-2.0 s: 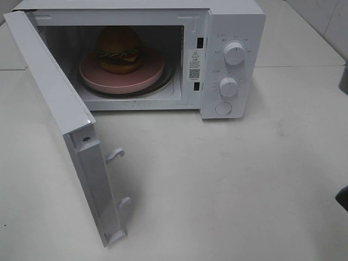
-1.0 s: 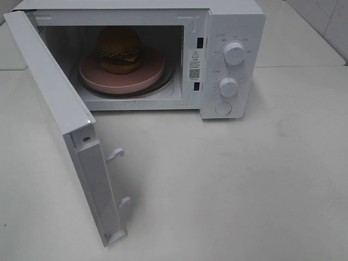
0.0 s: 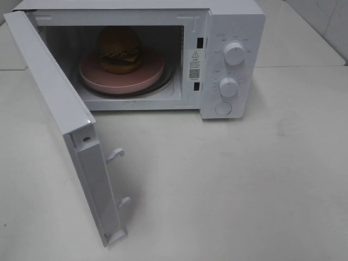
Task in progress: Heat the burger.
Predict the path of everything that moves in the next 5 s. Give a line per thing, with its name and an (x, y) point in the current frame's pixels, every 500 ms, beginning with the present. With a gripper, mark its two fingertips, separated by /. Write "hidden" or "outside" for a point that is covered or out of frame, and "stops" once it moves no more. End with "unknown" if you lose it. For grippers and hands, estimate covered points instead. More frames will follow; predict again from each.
white microwave door: (65, 124) (65, 124) (65, 124) (65, 124) (65, 124) (65, 124) (65, 124) (65, 124) (65, 124) (69, 122) (79, 116)

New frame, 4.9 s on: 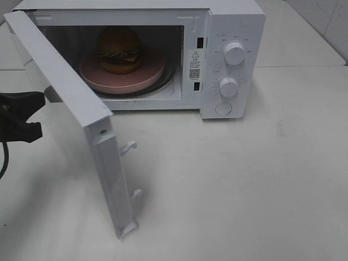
white microwave door: (73, 120) (100, 100) (105, 88) (110, 76) (113, 68) stops
left gripper: (43, 96)/(45, 102) (82, 85)/(84, 91) (106, 78)/(109, 82) (130, 71)/(134, 74) (152, 69)/(157, 72) (172, 77)/(176, 80) (190, 99)/(193, 102) (191, 165)/(185, 172) (120, 169)/(113, 176) (35, 132)/(28, 139) outside

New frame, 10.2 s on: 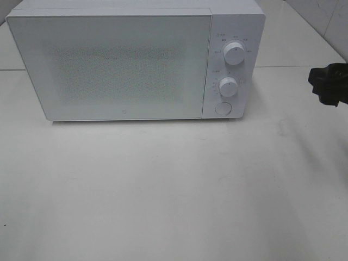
right gripper: (311, 75)/(334, 66) (269, 99)/(317, 92) (250, 117)/(300, 115) (234, 105)/(281, 104) (228, 100)/(273, 100) (220, 96)/(264, 96) (209, 90)/(252, 90) (207, 84)/(249, 84) (206, 85)/(246, 85) (209, 85)/(248, 85) (213, 85)/(243, 85)

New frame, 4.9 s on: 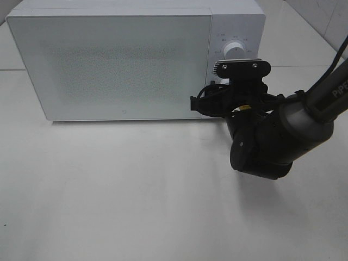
right gripper: (213, 85)/(244, 85) (217, 85)/(240, 86) (219, 85)/(239, 86) (219, 83)/(238, 90) (222, 80)/(235, 94) (225, 78)/(232, 95) (227, 78)/(230, 96) (229, 77)/(229, 96) stops

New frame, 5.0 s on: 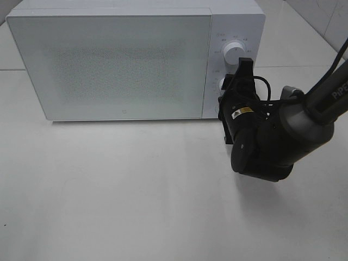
right gripper: (230, 77)/(227, 96) (229, 77)/(226, 99) (227, 76)/(225, 109) (221, 83)/(221, 121) (217, 87)/(226, 104) (216, 106)/(224, 106) (229, 145)/(229, 139) (281, 146)/(279, 139) outside outside outside

